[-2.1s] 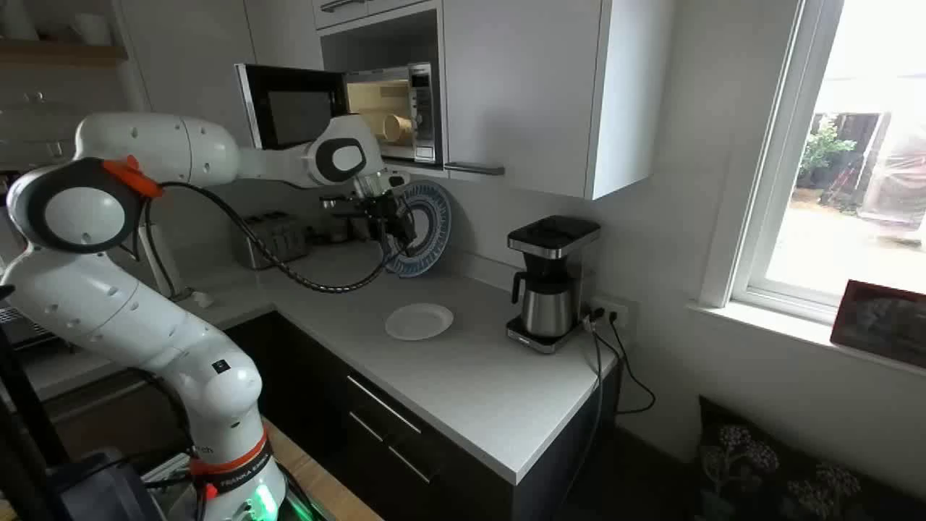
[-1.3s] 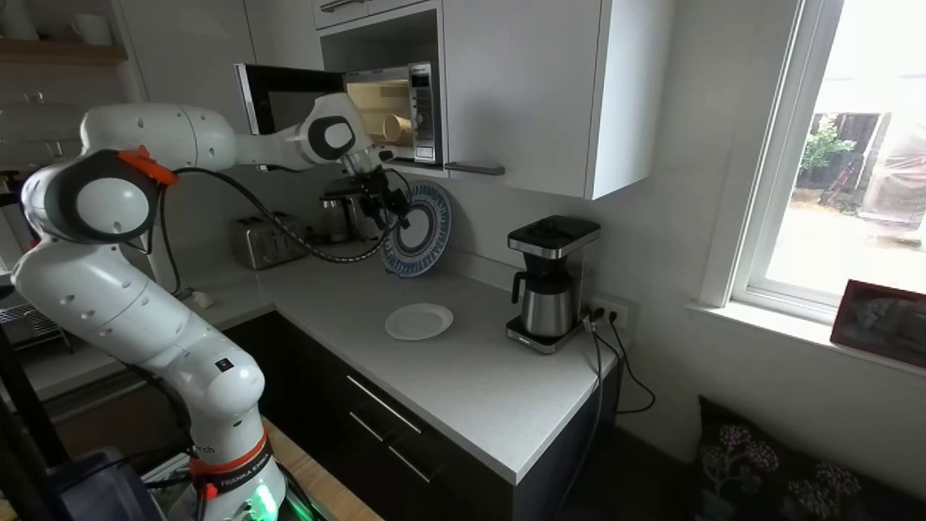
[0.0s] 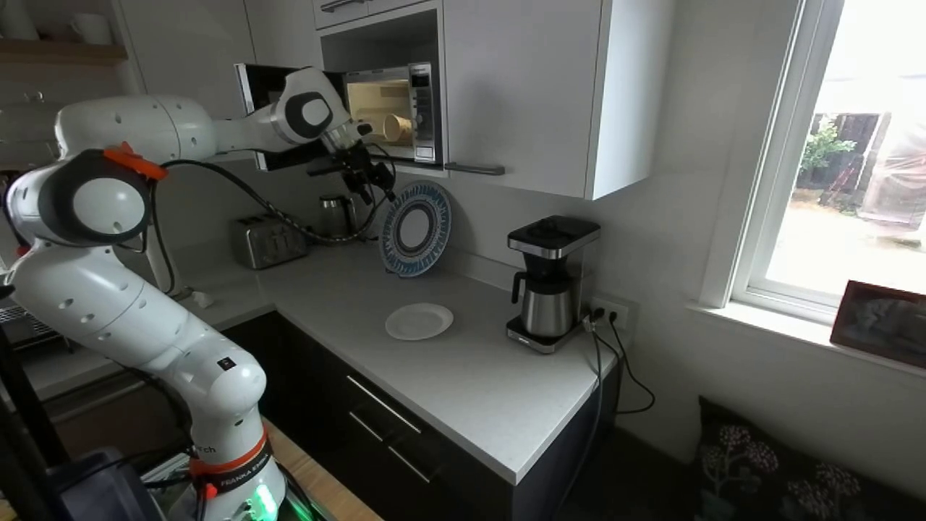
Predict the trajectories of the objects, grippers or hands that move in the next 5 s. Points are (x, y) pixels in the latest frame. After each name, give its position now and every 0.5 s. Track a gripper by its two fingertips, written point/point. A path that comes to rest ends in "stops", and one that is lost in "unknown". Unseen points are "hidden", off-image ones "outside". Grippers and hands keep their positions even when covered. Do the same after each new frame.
gripper: (394, 200)/(372, 204) (376, 164)/(357, 169) (380, 137)/(360, 144) (380, 134)/(360, 142) (384, 131)/(364, 139) (390, 123)/(369, 129) (396, 122)/(376, 129) (400, 122)/(380, 128) (404, 122)/(385, 128) stops

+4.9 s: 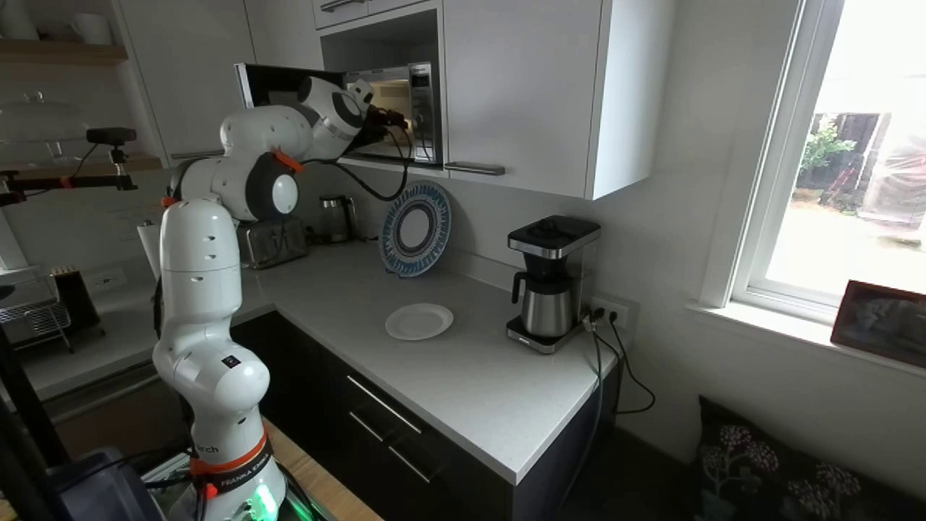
pale cup: (399, 129) (399, 129) (399, 124) (395, 113) (392, 110) (391, 111) (390, 108) (388, 109) stops
gripper: (407, 125)/(389, 131) (406, 128)/(397, 131) (399, 123)/(399, 123) (392, 112)/(392, 112) (388, 112)/(387, 112) (387, 113)/(387, 113) (389, 110)/(388, 110) (387, 115)/(387, 114) (380, 120)/(380, 120) stops

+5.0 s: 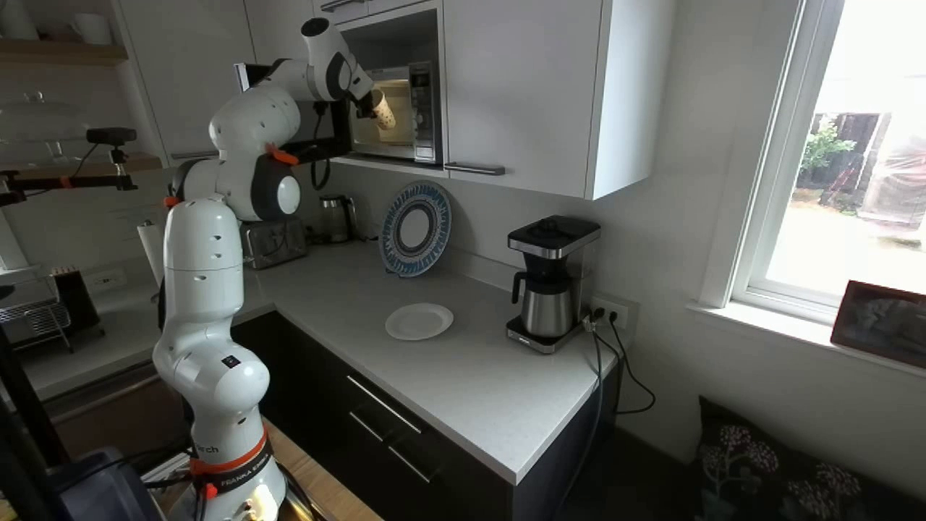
pale cup: (382, 111) (384, 110) (389, 111) (396, 113) (398, 108) (399, 109) (401, 115) (401, 110) (396, 115) (390, 125) (388, 126)
gripper: (376, 117)/(376, 116) (381, 123)/(381, 122) (386, 130)/(389, 123) (391, 130)/(395, 123) (396, 123)/(397, 122) (398, 126)/(399, 123) (398, 132)/(400, 117) (401, 121)/(401, 116) (404, 125)/(403, 113) (401, 116)/(400, 114) (400, 116)/(399, 114)

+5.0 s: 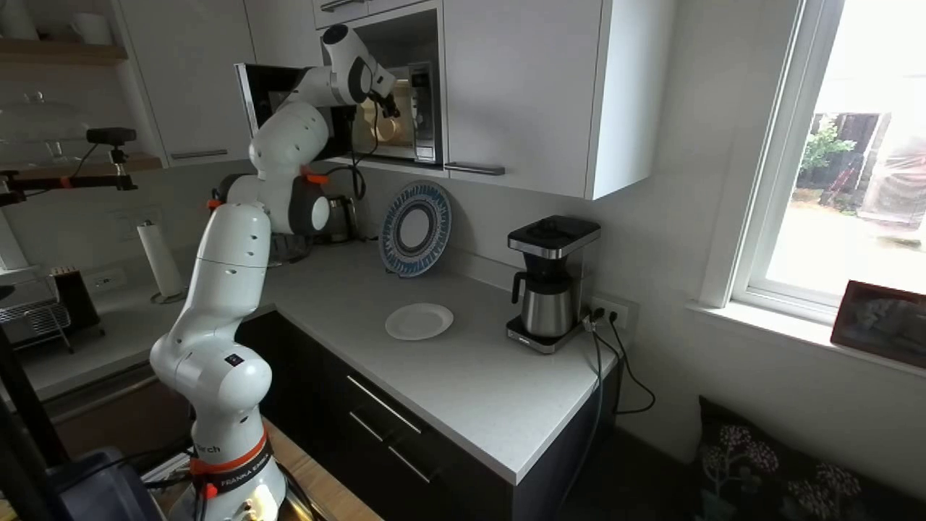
gripper: (400, 116)/(399, 114) (399, 125)/(396, 112) (386, 113)/(373, 95) (388, 108)/(373, 93) (392, 109)/(376, 95) (403, 121)/(385, 111) (405, 122)/(384, 117) (406, 129)/(390, 127) (403, 133)/(398, 132) (399, 124)/(398, 123) (381, 116)/(381, 115)

